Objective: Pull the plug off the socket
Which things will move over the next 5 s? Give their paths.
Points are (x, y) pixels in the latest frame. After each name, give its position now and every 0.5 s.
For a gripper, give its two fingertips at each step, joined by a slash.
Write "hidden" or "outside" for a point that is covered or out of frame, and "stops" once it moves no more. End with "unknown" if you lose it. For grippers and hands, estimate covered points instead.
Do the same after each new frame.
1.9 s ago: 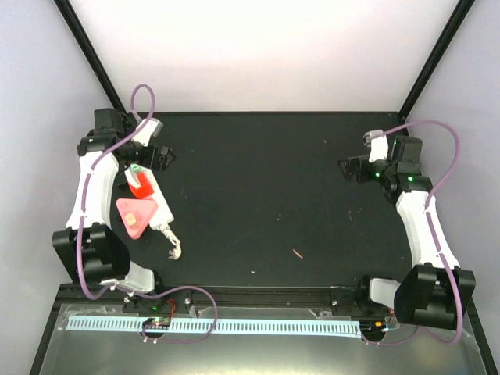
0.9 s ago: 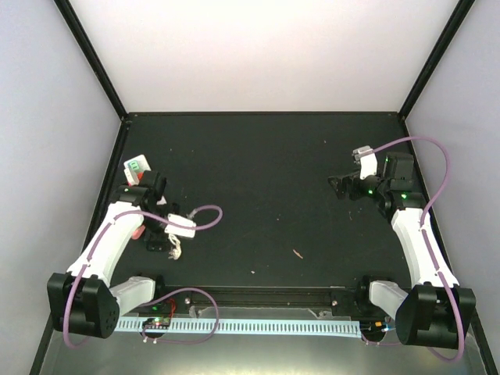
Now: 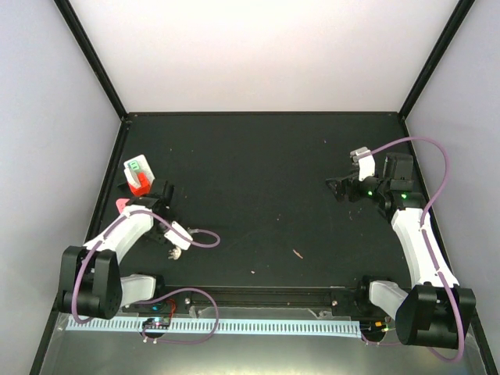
white power strip with red cube adapter: (151, 193) (150, 192) (157, 190) (186, 188) (229, 194) (257, 205) (257, 205) (257, 205) (257, 205) (262, 203) (268, 200)
pink triangular socket adapter: (136, 216) (139, 215) (156, 214) (195, 212) (231, 218) (250, 230) (250, 231) (251, 231) (253, 231) (255, 228) (258, 223)
small peach plug: hidden hidden (173, 214) (192, 213) hidden hidden hidden hidden (252, 237) (255, 233) (259, 228)
left gripper: (155, 238)/(168, 232) (159, 235)/(169, 230) (178, 226)/(185, 221) (216, 221)/(223, 215) (252, 235)/(259, 231) (273, 251)/(282, 247) (268, 258)/(281, 251) (241, 253)/(253, 247) (215, 249)/(225, 244) (216, 235)/(225, 229) (227, 217)/(234, 211)
right gripper: (336, 197)/(325, 181) (336, 196)/(326, 181) (336, 196)/(327, 180) (340, 193)/(331, 177) (344, 191)/(336, 176) (343, 191)/(335, 176) (339, 192)/(330, 177) (317, 199)/(311, 189) (296, 207)/(292, 202) (287, 212)/(284, 208) (281, 216)/(280, 213)

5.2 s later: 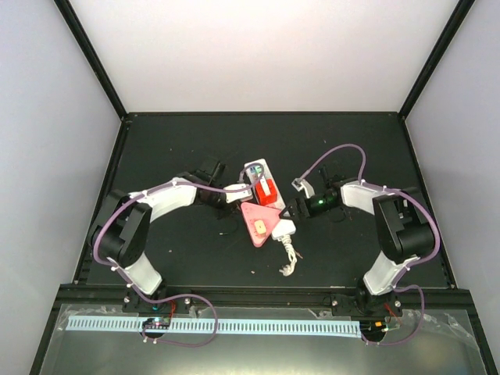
small peach plug: (260, 227) (256, 225) (252, 224) (248, 223) stops
left gripper: (231, 211)/(237, 205) (231, 218)/(236, 209) (230, 227)/(234, 215) (229, 235)/(233, 220) (238, 235)/(242, 216) (241, 234)/(244, 215) (240, 234)/(243, 215) (242, 234)/(245, 215) (245, 234)/(248, 216) stops
right gripper: (280, 218)/(279, 214) (275, 217)/(274, 214) (272, 215)/(271, 211) (270, 213)/(268, 209) (268, 213)/(267, 209) (269, 210)/(268, 206) (279, 202)/(278, 197) (261, 216)/(261, 212) stops

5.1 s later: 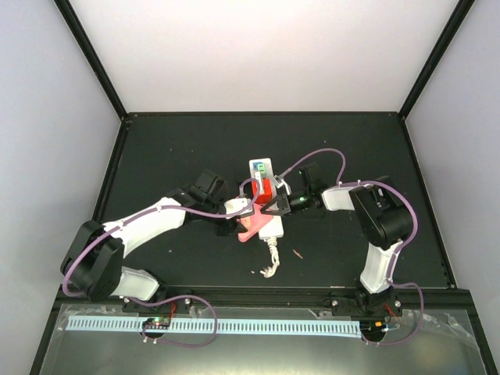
small peach plug: (245, 223) (246, 224) (245, 224) (245, 224) (245, 225) (245, 225) (245, 226) (245, 226) (246, 225) (243, 221) (211, 192)
left gripper: (245, 230)/(245, 216) (246, 232)/(246, 217) (245, 231)/(245, 217) (245, 232)/(245, 217) (245, 232)/(245, 218) (245, 233)/(245, 218) (245, 233)/(245, 219) (246, 233)/(245, 219) (247, 232)/(246, 218) (243, 228)/(242, 214) (210, 199)/(213, 186)
right gripper: (261, 213)/(260, 210) (261, 213)/(260, 210) (261, 213)/(260, 210) (259, 215)/(259, 211) (257, 217)/(257, 213) stops

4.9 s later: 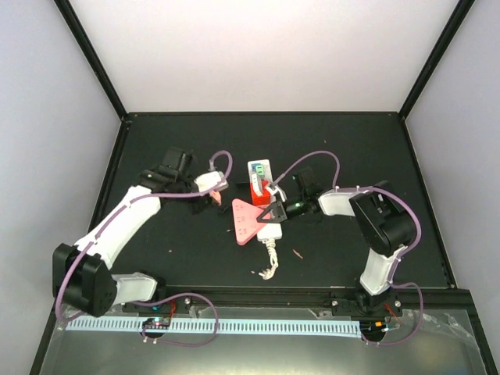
small peach plug: (216, 197) (185, 159) (170, 157) stops
left gripper: (214, 204)/(217, 191) (183, 166)/(188, 155) (169, 163)/(175, 153) (170, 164)/(179, 154) (172, 165)/(183, 155) (175, 171)/(188, 160) (191, 187)/(202, 178) (208, 207)/(215, 200) (222, 214)/(224, 211) (231, 221)/(232, 217) (234, 225)/(233, 219)
right gripper: (258, 221)/(256, 218) (257, 216)/(256, 213) (262, 216)/(261, 213) (264, 217)/(264, 213) (266, 217)/(266, 213) (275, 210)/(274, 205) (276, 204)/(281, 195) (278, 207)/(285, 194) (280, 219)/(286, 205) (280, 230)/(283, 216) (277, 229)/(277, 215)

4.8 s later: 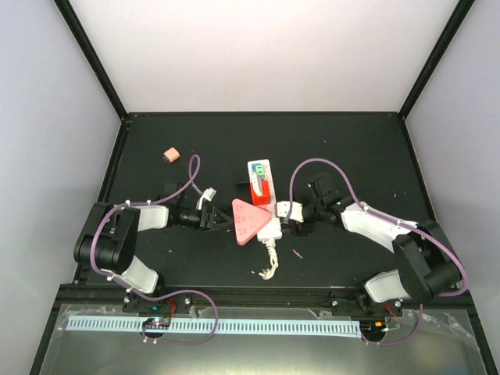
left gripper: (233, 225)/(233, 219) (235, 226)/(234, 219) (236, 225)/(235, 219) (240, 222)/(240, 218) (243, 220)/(243, 217) (243, 220)/(243, 217) (244, 220)/(244, 216) (244, 220)/(244, 217) (243, 220)/(243, 217) (241, 220)/(241, 217) (239, 219)/(239, 216)
right gripper: (279, 230)/(280, 216) (273, 227)/(272, 213) (273, 227)/(271, 214) (273, 227)/(270, 213) (272, 227)/(269, 213) (270, 227)/(269, 213) (270, 227)/(268, 213) (269, 227)/(267, 213) (268, 227)/(266, 213) (270, 228)/(268, 214) (272, 229)/(269, 214)

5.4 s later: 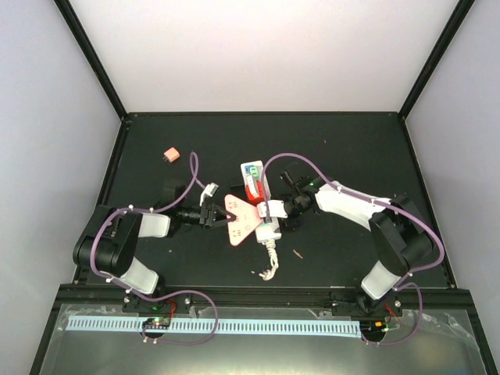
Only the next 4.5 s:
pink triangular socket adapter: (242, 219) (224, 191) (205, 163) (201, 143) (201, 140) (202, 141) (199, 145) stops
left gripper: (237, 219)/(237, 216) (219, 192)/(219, 189) (202, 166)/(202, 163) (199, 144)/(199, 141) (201, 141)/(201, 138) (202, 141)/(202, 137) (196, 138)/(197, 130) (193, 138)/(196, 127) (216, 170)/(223, 159) (227, 182)/(235, 170)
right gripper: (274, 230)/(270, 215) (272, 223)/(270, 209) (270, 217)/(270, 203) (269, 216)/(270, 202) (269, 217)/(270, 203) (269, 217)/(271, 203) (269, 213)/(273, 201) (270, 208)/(276, 199) (268, 208)/(274, 201) (271, 203)/(281, 188)

